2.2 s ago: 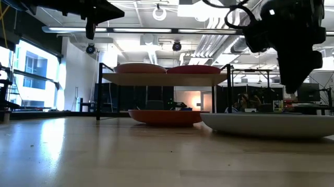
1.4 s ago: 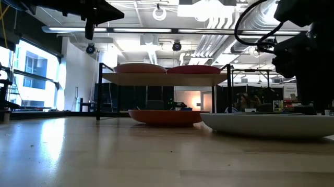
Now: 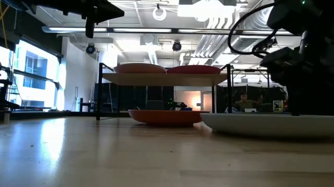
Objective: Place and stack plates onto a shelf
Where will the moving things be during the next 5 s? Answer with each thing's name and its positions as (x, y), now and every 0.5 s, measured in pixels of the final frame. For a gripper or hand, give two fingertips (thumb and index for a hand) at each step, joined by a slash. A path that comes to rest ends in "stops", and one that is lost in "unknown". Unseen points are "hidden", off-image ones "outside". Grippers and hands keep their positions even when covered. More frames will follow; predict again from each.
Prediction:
white plate: (273, 125) (273, 125) (273, 125) (279, 118) (284, 111) (274, 49) (232, 3) (228, 3) (224, 2) (219, 2) (216, 2)
hand on the left: outside outside outside outside outside outside outside outside outside (253, 70)/(256, 74) (276, 61)/(283, 61)
robot's left gripper: (125, 14)/(125, 14) (125, 14)/(125, 14) (125, 14)/(125, 14) (125, 14)/(125, 14) (126, 7)/(126, 7) (125, 8)/(126, 7) outside outside outside outside/(181, 5) outside/(185, 4)
robot's right gripper: (294, 114)/(306, 119) (293, 119)/(305, 124) (296, 122)/(307, 125) (303, 124)/(303, 124) (305, 96)/(305, 96) (302, 55)/(302, 55) (256, 27)/(256, 27) (242, 26)/(242, 26) (241, 27)/(241, 27) (242, 23)/(242, 23) (244, 20)/(244, 20)

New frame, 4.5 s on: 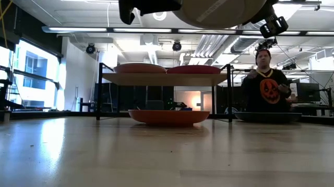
white plate: (219, 2) (216, 2) (210, 3) (201, 7) (180, 18) (155, 16) (146, 49) (142, 58) stops
hand on the left: (253, 70)/(256, 74) (276, 61)/(283, 61) (280, 53)/(289, 51) (269, 47)/(277, 47) (241, 46)/(244, 46) (222, 59)/(220, 57) (213, 101)/(211, 103) outside outside outside outside
hand on the right: (282, 85)/(279, 87) (277, 84)/(274, 86) (276, 82)/(272, 84) (274, 79)/(269, 81) (264, 78)/(259, 80) (260, 80)/(255, 81) (260, 79)/(255, 81) (260, 78)/(255, 80) (268, 78)/(264, 81) outside outside
robot's left gripper: outside/(181, 5) outside/(185, 4) (184, 6)/(183, 8) (180, 12)/(179, 14) (161, 28)/(160, 30) (142, 19)/(142, 20) (135, 56)/(135, 57) (132, 63)/(131, 64) (132, 63)/(131, 66) (135, 53)/(134, 58) (132, 55)/(130, 60)
robot's right gripper: (242, 23)/(242, 23) (244, 20)/(244, 20) (241, 17)/(244, 22) (249, 11)/(255, 23) (265, 14)/(272, 24) (263, 18)/(270, 28) (262, 19)/(269, 29) (259, 24)/(267, 33) stops

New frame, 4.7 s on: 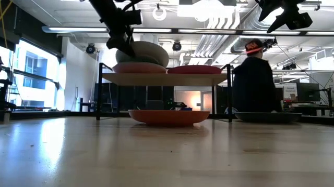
white plate: (142, 56) (141, 59) (140, 62) (140, 62) stops
robot's left gripper: (136, 52)/(135, 57) (131, 51)/(130, 55) (127, 51)/(126, 54) (143, 8)/(145, 1) outside (128, 3)/outside (146, 41)/(147, 41) (150, 52)/(150, 52) (147, 57)/(147, 57) (148, 39)/(148, 39) outside
robot's right gripper: (260, 23)/(267, 32) (260, 23)/(267, 32) (260, 23)/(267, 32) (259, 25)/(266, 34) (242, 15)/(246, 24) (232, 8)/(235, 17) (225, 17)/(228, 26) (230, 9)/(232, 18) (230, 7)/(233, 17) (231, 7)/(233, 16) (234, 5)/(236, 14)

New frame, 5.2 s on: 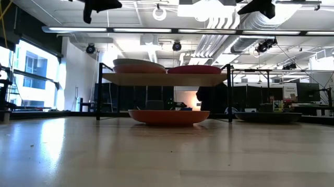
robot's left gripper: (122, 5)/(122, 5) (122, 48)/(122, 48) (128, 62)/(128, 62) (127, 65)/(127, 65) (125, 64)/(125, 64) (128, 66)/(128, 66) (146, 59)/(146, 59) (146, 68)/(146, 68) (143, 65)/(143, 65) (142, 66)/(142, 66) (144, 68)/(144, 68)
robot's right gripper: (236, 4)/(238, 13) (236, 3)/(238, 13) (236, 4)/(238, 13) (236, 4)/(238, 13) (235, 3)/(238, 13) (235, 4)/(237, 13) (233, 6)/(237, 15) (229, 12)/(232, 21) (229, 10)/(232, 19) stops

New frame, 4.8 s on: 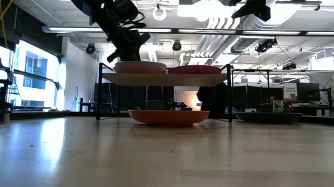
robot's left gripper: (142, 69)/(142, 69) (146, 65)/(146, 65) (144, 66)/(144, 66) (147, 62)/(147, 62) (145, 11)/(145, 11) outside outside outside (144, 37)/(144, 37) (170, 89)/(170, 89) (171, 114)/(171, 114)
robot's right gripper: (229, 7)/(232, 17) (229, 7)/(232, 17) (229, 8)/(232, 17) (229, 8)/(232, 17) (230, 11)/(233, 19) (241, 17)/(243, 25) (236, 11)/(237, 22) (236, 10)/(237, 22) (235, 12)/(236, 23) (234, 15)/(235, 26) (234, 17)/(236, 27)

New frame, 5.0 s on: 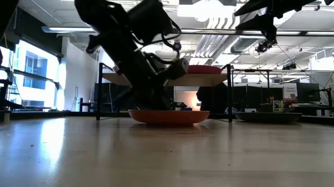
orange plate: (169, 117) (186, 117) (207, 118) (235, 121) (235, 121) (235, 121) (235, 121) (241, 107) (228, 26) (222, 26) (204, 53)
robot's left gripper: (171, 114)/(171, 114) (186, 121)/(186, 121) (215, 121)/(215, 121) (223, 82)/(223, 82) (173, 22)/(173, 22) (147, 26)/(147, 26) outside outside outside outside outside
robot's right gripper: (234, 17)/(236, 27) (234, 15)/(236, 27) (237, 11)/(238, 24) (269, 42)/(274, 53) (274, 95)/(285, 103) (267, 117)/(279, 122) (267, 122)/(270, 123) (267, 114)/(267, 114) (240, 39)/(240, 39) (248, 41)/(248, 41) (226, 59)/(226, 59)

